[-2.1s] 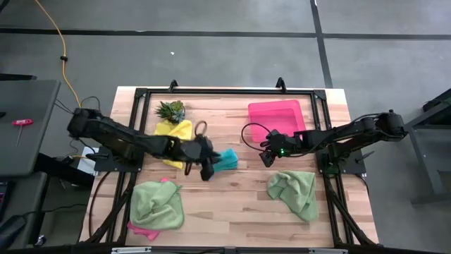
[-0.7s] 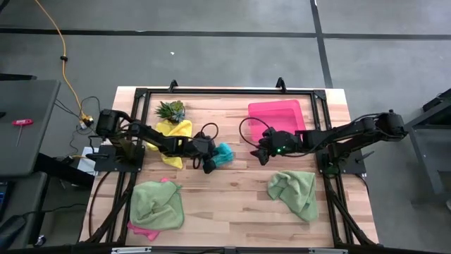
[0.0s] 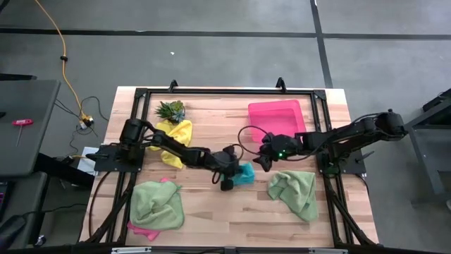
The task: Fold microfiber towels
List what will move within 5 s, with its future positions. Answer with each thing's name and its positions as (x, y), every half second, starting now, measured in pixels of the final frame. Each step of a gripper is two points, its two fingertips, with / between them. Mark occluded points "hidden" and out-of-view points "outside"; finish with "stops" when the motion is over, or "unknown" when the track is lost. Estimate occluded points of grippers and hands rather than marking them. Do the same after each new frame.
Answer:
blue microfiber towel: (240, 174) (238, 174) (237, 174) (237, 174) (240, 174) (250, 159) (262, 140) (272, 125) (267, 117) stops
robot's left gripper: (243, 172)/(243, 172) (240, 170)/(240, 170) (227, 167)/(227, 167) (220, 173)/(220, 173) (226, 174)/(226, 174) (225, 168)/(225, 168) (214, 148)/(214, 148) stops
robot's right gripper: (253, 161)/(257, 155) (255, 166)/(259, 160) (252, 169)/(260, 165) (244, 172)/(251, 169) (244, 172)/(251, 170) (249, 172)/(249, 172) (266, 152)/(266, 152) (279, 121)/(279, 121) (267, 113)/(267, 113) (274, 114)/(274, 114) (271, 111)/(272, 111)

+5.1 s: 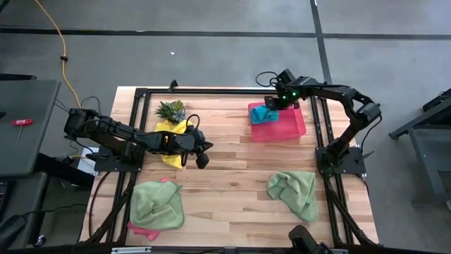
robot's left gripper: (213, 145)/(213, 145) (213, 146)/(213, 146) (212, 146)/(212, 146) (212, 146)/(212, 146) (212, 146)/(212, 146) (215, 142)/(215, 142) (208, 132)/(208, 132) stops
robot's right gripper: (272, 111)/(272, 111) (278, 106)/(287, 104) (274, 112)/(275, 111) (271, 112)/(271, 112) (266, 115)/(266, 115) (261, 114)/(261, 114) (256, 132)/(256, 132) (256, 132)/(256, 132) (256, 132)/(256, 132) (270, 175)/(270, 170) (275, 199)/(277, 193)

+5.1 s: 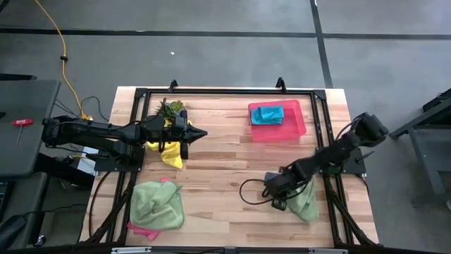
green microfiber towel: (295, 193) (283, 190) (269, 186) (269, 186) (269, 186) (269, 186) (269, 186) (264, 183) (249, 177) (235, 176) (231, 183)
robot's left gripper: (208, 133)/(208, 133) (207, 132)/(207, 132) (207, 134)/(207, 134) (217, 139)/(217, 139) (242, 157)/(243, 163) (240, 167)/(241, 174) (241, 172)/(242, 178) (241, 170)/(241, 170) (232, 159)/(232, 159) (232, 160)/(232, 160) (227, 174)/(227, 174)
robot's right gripper: (274, 197)/(275, 192) (241, 178)/(241, 178) (227, 149)/(227, 149) (262, 152)/(262, 152) (270, 144)/(270, 144) (270, 144)/(270, 144) (271, 142)/(271, 142) (270, 142)/(270, 142) (270, 140)/(270, 140) (269, 143)/(269, 143) (256, 161)/(256, 160)

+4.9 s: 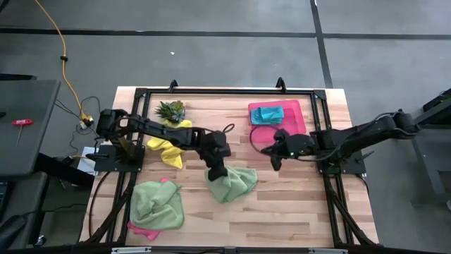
green microfiber towel: (231, 183) (231, 183) (231, 183) (231, 183) (231, 183) (233, 182) (239, 176) (255, 165) (259, 163) (252, 163) (249, 163)
robot's left gripper: (227, 176)/(227, 176) (229, 165)/(229, 165) (228, 165)/(228, 165) (227, 168)/(227, 168) (227, 168)/(227, 168) (227, 167)/(227, 167) (229, 159)/(229, 159) (240, 145)/(240, 145) (237, 139)/(237, 139) (218, 148)/(218, 148) (223, 151)/(223, 151)
robot's right gripper: (261, 152)/(261, 152) (251, 188)/(250, 180) (235, 205)/(231, 196) (229, 205)/(226, 196) (231, 200)/(229, 194) (232, 201)/(232, 201) (243, 189)/(243, 188) (261, 181)/(261, 181) (259, 169)/(259, 169) (260, 166)/(260, 166) (255, 163)/(256, 161)

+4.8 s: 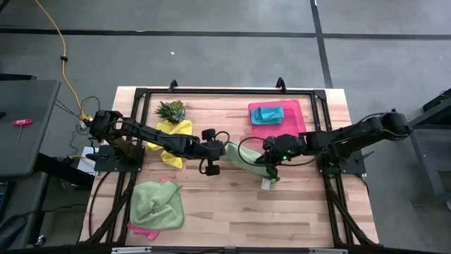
green microfiber towel: (249, 162) (249, 167) (249, 167) (249, 167) (249, 167) (240, 160) (225, 132) (230, 123) (233, 123) (233, 118) (231, 143)
robot's left gripper: (223, 151)/(223, 151) (215, 146)/(215, 146) (219, 144)/(219, 144) (221, 143)/(221, 143) (221, 144)/(221, 144) (211, 139)/(211, 139) (191, 115)/(191, 115) (184, 99)/(184, 99) (189, 98)/(189, 98) (185, 91)/(185, 91) (185, 133)/(185, 133)
robot's right gripper: (255, 162)/(255, 162) (257, 165)/(258, 159) (265, 161)/(266, 155) (265, 161)/(266, 156) (261, 156)/(261, 156) (261, 140)/(261, 140) (271, 109)/(271, 109) (282, 112)/(282, 112) (284, 107)/(284, 107) (283, 100)/(283, 100) (278, 136)/(278, 136)

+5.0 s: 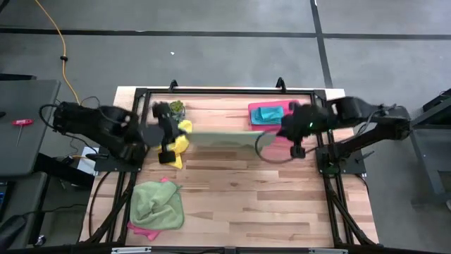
green microfiber towel: (231, 143) (233, 162) (232, 176) (229, 186) (233, 194) (235, 191) (234, 187) (233, 184) (233, 183) stops
robot's left gripper: (185, 133)/(185, 133) (194, 181)/(194, 181) (197, 219)/(197, 219) (185, 230)/(185, 230) (186, 235)/(186, 235) (196, 198)/(196, 198) (198, 178)/(198, 178) (209, 162)/(209, 162) (206, 153)/(206, 153) stops
robot's right gripper: (278, 136)/(278, 136) (278, 178)/(278, 178) (276, 209)/(276, 209) (268, 226)/(268, 226) (276, 239)/(276, 239) (268, 216)/(268, 216) (271, 188)/(271, 188) (272, 170)/(272, 170) stops

